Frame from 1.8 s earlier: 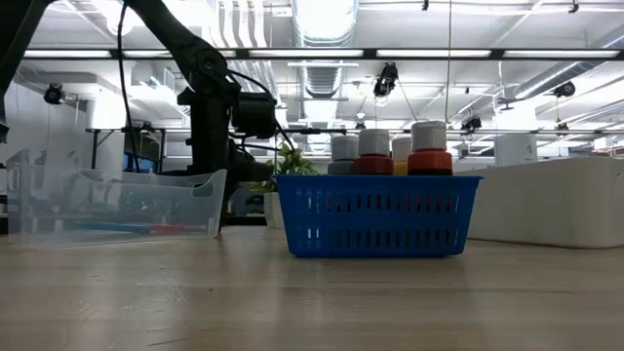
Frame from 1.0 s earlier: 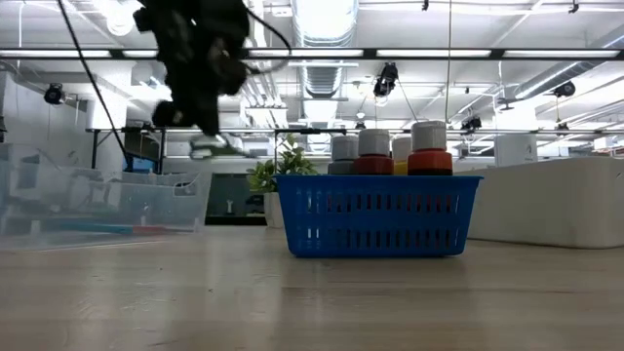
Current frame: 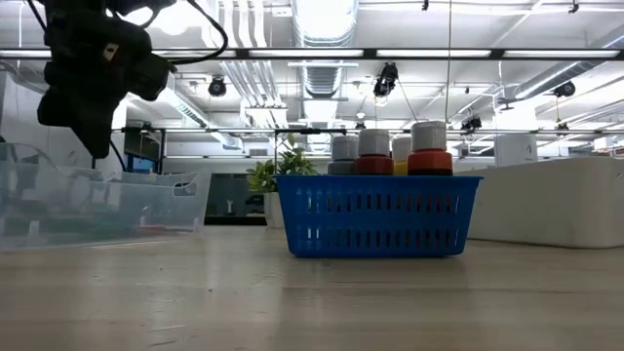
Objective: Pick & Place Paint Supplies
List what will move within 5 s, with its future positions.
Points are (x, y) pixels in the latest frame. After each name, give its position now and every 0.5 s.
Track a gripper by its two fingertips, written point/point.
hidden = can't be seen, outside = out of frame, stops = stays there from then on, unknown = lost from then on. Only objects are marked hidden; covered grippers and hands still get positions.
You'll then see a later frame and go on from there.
robot's left gripper: (101, 159)/(101, 159) (162, 129)/(162, 129) (218, 20)/(218, 20) (192, 70)/(192, 70) (151, 84)/(151, 84) (128, 95)/(128, 95) (129, 105)/(129, 105) (134, 134)/(134, 134) (136, 136)/(136, 136) (147, 122)/(147, 122) (160, 112)/(160, 112)
robot's right gripper: outside outside outside outside outside outside outside outside/(424, 8) (482, 16)/(463, 39) (531, 18)/(500, 40) (563, 24)/(526, 45)

